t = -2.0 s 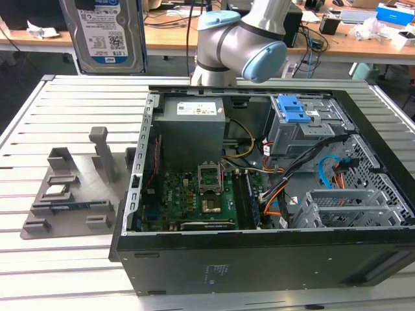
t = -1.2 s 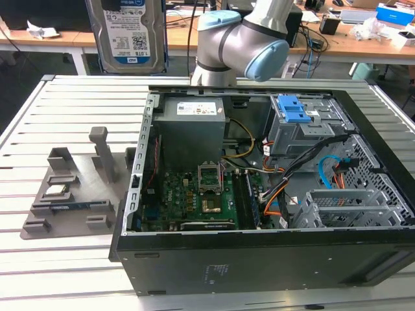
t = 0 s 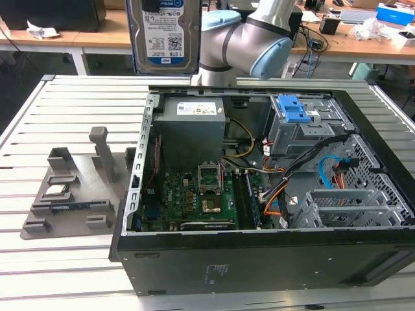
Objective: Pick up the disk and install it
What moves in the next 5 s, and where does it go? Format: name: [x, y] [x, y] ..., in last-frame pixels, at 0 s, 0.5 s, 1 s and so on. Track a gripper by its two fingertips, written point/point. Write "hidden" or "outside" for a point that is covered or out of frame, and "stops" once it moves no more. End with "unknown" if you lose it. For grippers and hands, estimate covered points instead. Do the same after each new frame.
hard disk in blue caddy: [165, 21] [178, 21] [191, 21] [203, 21] [216, 21] [228, 21] [239, 23] [248, 25] [251, 28] [252, 30] [254, 32]
black two-finger gripper: [151, 11]/[152, 4] [165, 11]/[166, 4] [178, 12]/[179, 5] [192, 12]/[192, 5] [205, 13]/[205, 6] [218, 13]/[218, 6] [230, 15]/[229, 8] [239, 17]/[238, 9] [242, 19]/[241, 11] [243, 22]/[242, 14] [244, 24]/[243, 16]

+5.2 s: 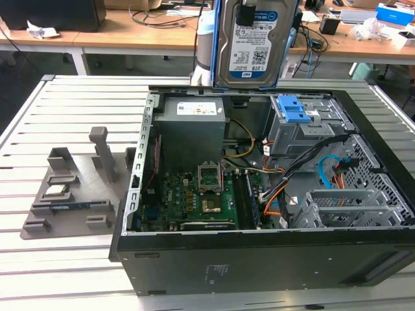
hard disk in blue caddy: [254, 33] [254, 33] [255, 34] [255, 35] [256, 38] [257, 39] [258, 40] [258, 41] [259, 42] stops
black two-finger gripper: [244, 25]/[243, 17] [244, 26]/[243, 17] [244, 26]/[243, 17] [245, 27]/[244, 18] [246, 29]/[244, 21] [246, 30]/[245, 22] [247, 32]/[245, 23] [247, 33]/[246, 24] [247, 34]/[246, 26] stops

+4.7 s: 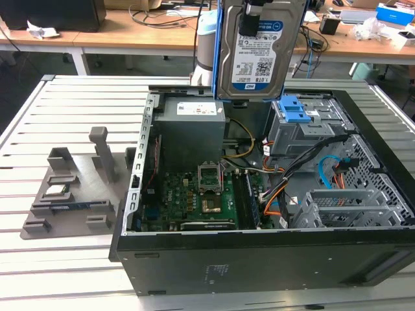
hard disk in blue caddy: [259, 44] [260, 46] [260, 48] [261, 50] [262, 54] [264, 60] [265, 67] [267, 75] [268, 82] [270, 87] [271, 92]
black two-finger gripper: [248, 36]/[246, 27] [248, 38]/[247, 29] [248, 39]/[247, 31] [249, 41]/[248, 33] [250, 46]/[249, 37] [252, 52]/[251, 44] [253, 60]/[252, 51] [255, 68]/[253, 59] [256, 75]/[254, 66] [257, 81]/[255, 71] [259, 86]/[257, 76]

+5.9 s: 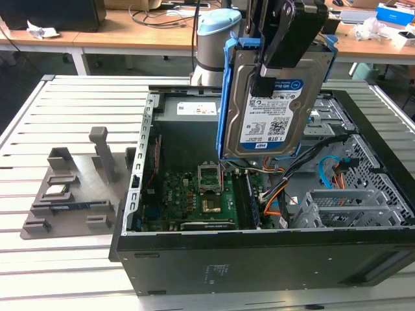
hard disk in blue caddy: [274, 101] [276, 106] [277, 110] [278, 114] [281, 121] [284, 127] [286, 132] [285, 130] [288, 130] [294, 130] [306, 130]
black two-finger gripper: [261, 96]/[259, 86] [263, 101]/[261, 90] [264, 106]/[262, 95] [266, 110]/[264, 99] [268, 117]/[266, 106] [270, 124]/[268, 113] [272, 130]/[269, 119] [271, 130]/[268, 118] [274, 130]/[271, 118] [281, 130]/[278, 118] [294, 130]/[291, 118]

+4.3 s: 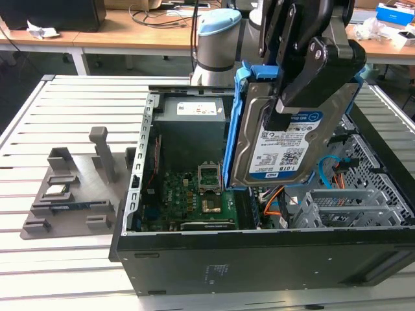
hard disk in blue caddy: [289, 130] [301, 130] [314, 130] [326, 130] [337, 130] [352, 131] [368, 131] [375, 132] [379, 135] [381, 138] [384, 142]
black two-finger gripper: [276, 130]/[273, 118] [289, 130]/[286, 118] [302, 130]/[299, 118] [316, 130]/[312, 118] [328, 130]/[324, 119] [344, 130]/[339, 119] [362, 130]/[356, 119] [370, 131]/[364, 120] [374, 134]/[368, 122] [376, 138]/[371, 126] [379, 142]/[373, 130]

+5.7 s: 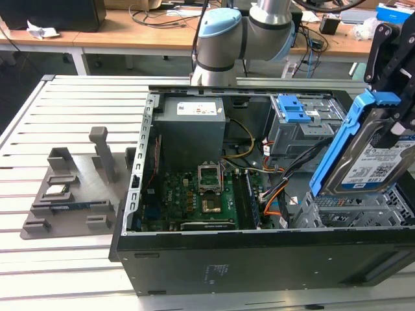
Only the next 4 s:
hard disk in blue caddy: [386, 148] [388, 153] [389, 155] [390, 155] [388, 157] [387, 159] [385, 160] [384, 162] [382, 165]
black two-finger gripper: [382, 147]/[376, 135] [383, 153]/[377, 141] [384, 155]/[378, 144] [385, 155]/[379, 144] [383, 157]/[377, 145] [381, 158]/[376, 147] [380, 160]/[374, 148] [378, 161]/[373, 150] [375, 164]/[370, 152]

